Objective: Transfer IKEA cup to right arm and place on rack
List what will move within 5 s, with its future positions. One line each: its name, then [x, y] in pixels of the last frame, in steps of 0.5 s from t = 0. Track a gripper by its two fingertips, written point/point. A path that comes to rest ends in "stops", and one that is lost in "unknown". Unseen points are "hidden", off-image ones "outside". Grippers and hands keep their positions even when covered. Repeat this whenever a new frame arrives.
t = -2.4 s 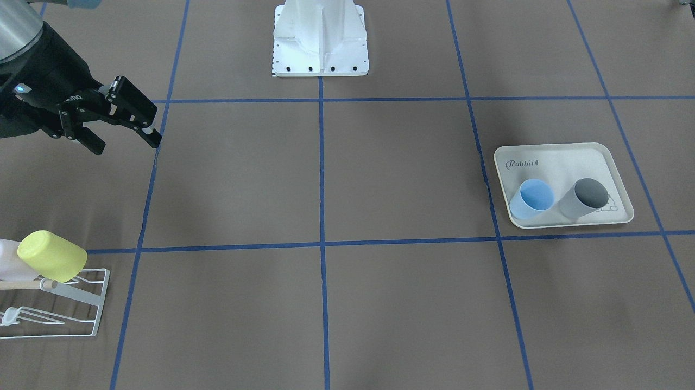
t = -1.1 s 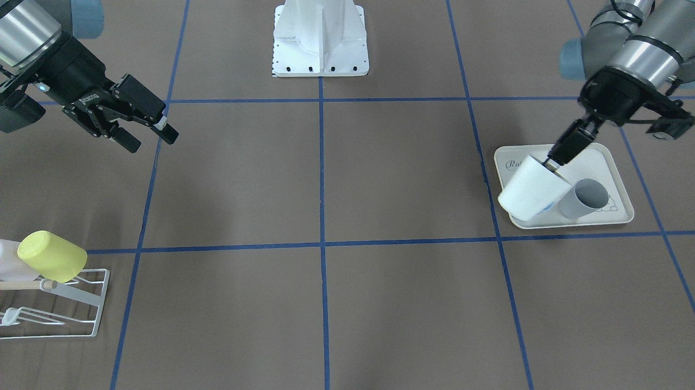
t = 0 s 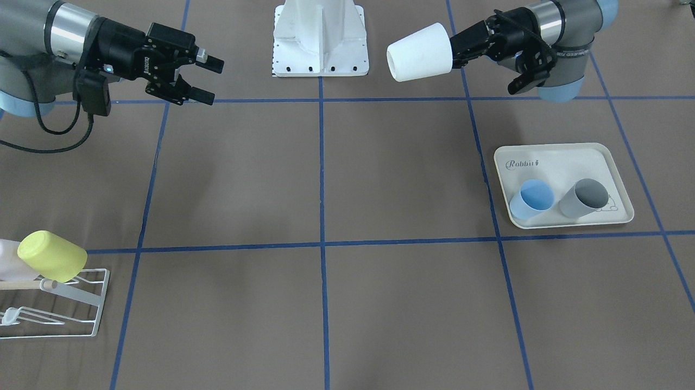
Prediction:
white cup: [420, 53] [404, 35] [389, 17] [374, 8] [362, 8] [352, 7] [341, 6] [333, 5] [330, 5] stops
robot's left gripper: [422, 62]/[422, 61] [403, 36]/[403, 35] [392, 18]/[392, 18] [375, 14]/[375, 14] [360, 18]/[360, 18] [352, 19]/[352, 19] [344, 17]/[344, 16] [337, 15]/[337, 14] [334, 13]/[334, 13] stops
robot's right gripper: [223, 72]/[213, 101] [265, 26]/[264, 61] outside/[296, 37] outside/[308, 26] outside/[310, 25] outside/[312, 29] outside/[312, 31] outside/[313, 32] outside/[315, 34] stops

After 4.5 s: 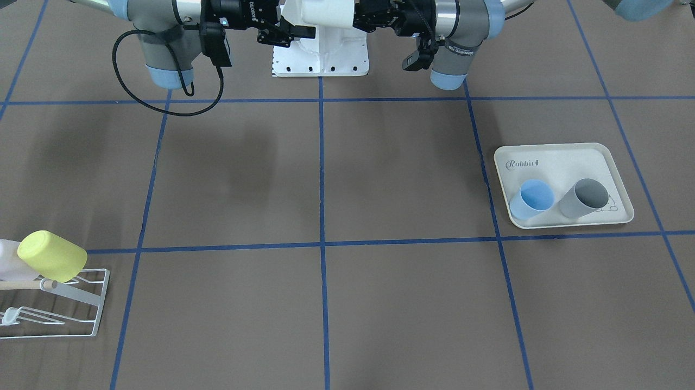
white cup: [327, 4] [326, 4] [325, 4] [325, 5] [324, 5] [324, 5] [316, 7] [303, 17] [274, 56] [245, 95] [208, 132]
robot's left gripper: [332, 12]/[332, 12] [330, 13]/[331, 12] [330, 15]/[331, 14] [330, 15]/[331, 14] [329, 15]/[333, 6] [332, 19]/outside [334, 22]/[344, 3] [339, 27]/[350, 7] [353, 60]/[362, 33] [357, 76]/[353, 43] [380, 100]/[360, 68]
robot's right gripper: outside/[317, 35] outside/[317, 35] [321, 0]/[319, 32] [321, 4]/[320, 32] [321, 9]/[320, 34] [321, 8]/[319, 34] [314, 5]/[313, 31] [303, 13]/[303, 39] [281, 46]/[278, 72] [257, 99]/[247, 121] [196, 133]/[178, 152]

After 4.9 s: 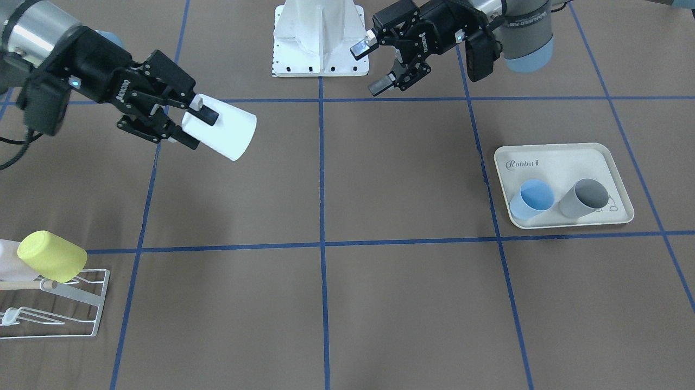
white cup: [220, 128] [139, 158] [57, 188] [13, 204] hidden hidden hidden hidden hidden hidden hidden
robot's left gripper: [373, 94]/[356, 61] [425, 128]/[395, 103] [493, 151]/[456, 134] [581, 161]/[533, 150] [647, 163]/[591, 156] [655, 159]/[601, 154] stops
robot's right gripper: [207, 128]/[190, 148] [134, 156]/[112, 172] [49, 184]/[18, 195] outside outside outside outside outside outside outside outside

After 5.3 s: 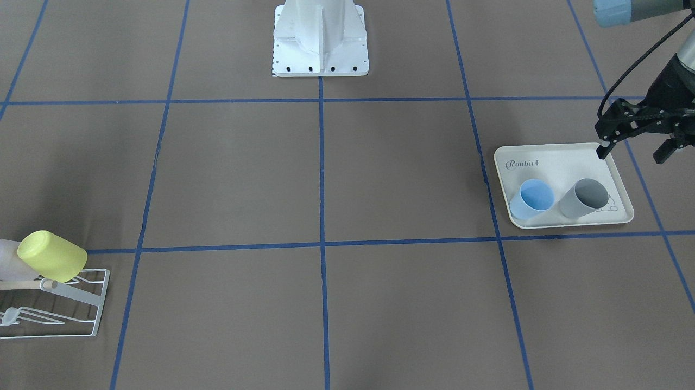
robot's left gripper: [654, 160]/[601, 155] [654, 159]/[601, 154] [653, 157]/[600, 152] [653, 157]/[600, 152] [653, 158]/[600, 152] [653, 158]/[599, 153] [655, 158]/[602, 153] [677, 165]/[623, 160] outside/[646, 177] [683, 204]/[638, 203] [650, 200]/[611, 201]
robot's right gripper: outside outside outside outside outside outside outside outside outside outside [17, 141]/outside

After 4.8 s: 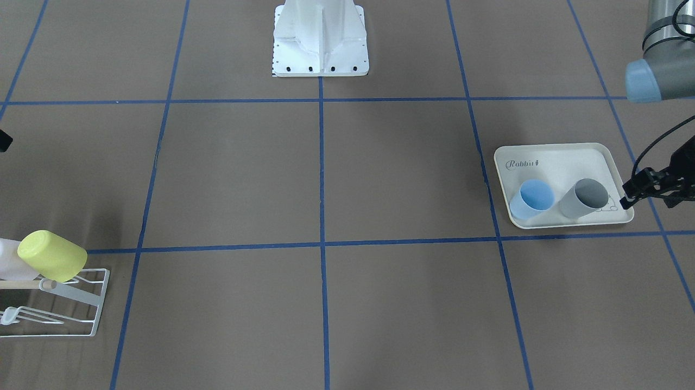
grey cup: [583, 198] [583, 198] [583, 198] [583, 198] [585, 200] [598, 204] [623, 211] [647, 219] [628, 235] [575, 234] [514, 209]
robot's left gripper: [664, 204]/[623, 205] [639, 197]/[601, 198] [633, 197]/[596, 199] [630, 197]/[593, 199] [619, 200]/[595, 201] [604, 199]/[603, 199] [616, 187]/[615, 187] [665, 203]/[664, 203] [652, 222]/[651, 222] [582, 231]/[582, 232] [518, 199]/[518, 199]
robot's right gripper: [7, 145]/outside [21, 140]/outside [24, 141]/outside [27, 141]/outside [29, 142]/outside [32, 143]/outside [33, 142]/outside [42, 142]/outside [64, 147]/[8, 154] [73, 151]/[31, 159] [81, 149]/[58, 163]

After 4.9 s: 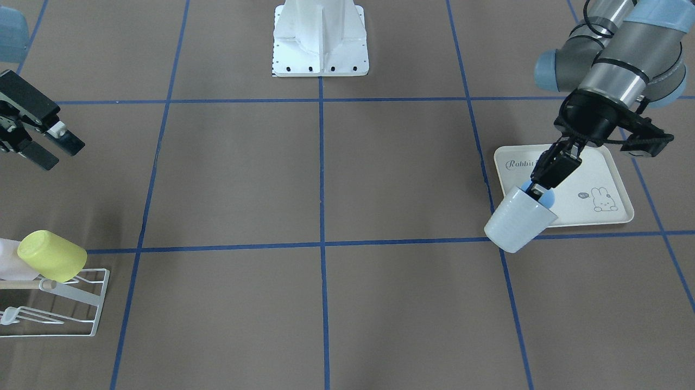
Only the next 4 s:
grey cup: [520, 219] [477, 153] [433, 90] [392, 42] [381, 30] [369, 20] [356, 17] [346, 16] [340, 15]
robot's left gripper: [526, 207]/[526, 208] [471, 140]/[472, 140] [432, 83]/[432, 83] [397, 50]/[398, 50] [384, 32]/[385, 31] [375, 29]/[375, 28] [363, 25]/[363, 25] [356, 24]/[357, 24] [348, 22]/[348, 21]
robot's right gripper: [78, 152]/[52, 165] [124, 113]/[111, 135] [199, 52]/[198, 85] [277, 3]/[276, 38] outside/[297, 22] outside/[301, 29] outside/[303, 31] stops

